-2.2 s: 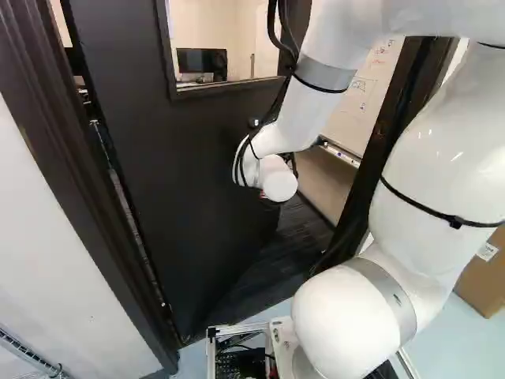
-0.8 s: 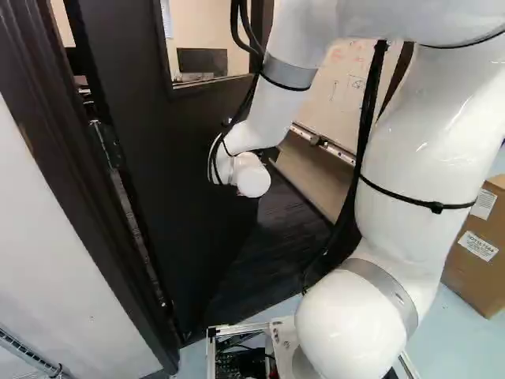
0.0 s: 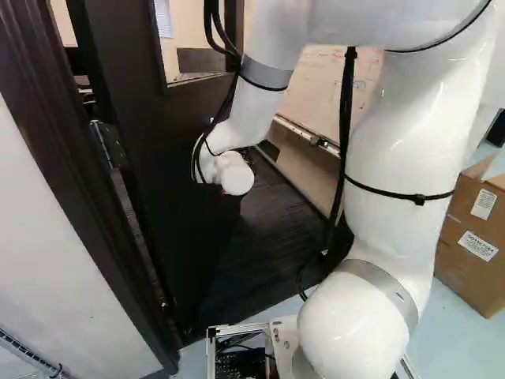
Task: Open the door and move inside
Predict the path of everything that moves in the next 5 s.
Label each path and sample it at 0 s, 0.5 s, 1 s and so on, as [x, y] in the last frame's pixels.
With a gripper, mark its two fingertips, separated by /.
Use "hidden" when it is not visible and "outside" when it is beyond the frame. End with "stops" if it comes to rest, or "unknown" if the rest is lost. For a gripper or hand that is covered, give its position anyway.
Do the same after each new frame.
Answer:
dark door with window and lever handle: [168, 141] [161, 140] [154, 140] [147, 139] [140, 139] stops
robot's right gripper: [206, 143]/[238, 146] [195, 139]/[228, 142] [185, 136]/[218, 139] [175, 136]/[208, 138] [166, 137]/[200, 137] [165, 137]/[199, 137] [165, 137]/[199, 137] [169, 136]/[203, 137] [181, 136]/[214, 137] [186, 136]/[219, 137] [201, 138]/[234, 138]

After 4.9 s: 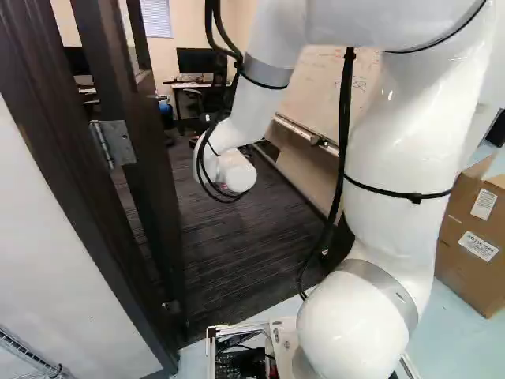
dark door with window and lever handle: [136, 139] [136, 139] [136, 139] [136, 139] [136, 139] [134, 140] [131, 141] [125, 145] [115, 152] [104, 160] [99, 166]
robot's right gripper: [197, 137]/[230, 138] [220, 143]/[252, 143] [243, 155]/[276, 155] [256, 166]/[290, 165] [261, 172]/[295, 170] stops

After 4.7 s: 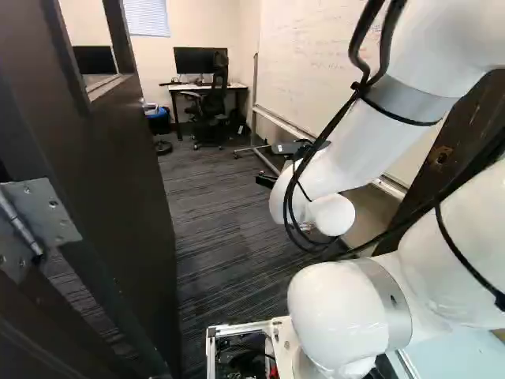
dark door with window and lever handle: [100, 163] [98, 169] [97, 175] [95, 182] [95, 188] [93, 191] [90, 193] [86, 197] [80, 204] [68, 220] [54, 281]

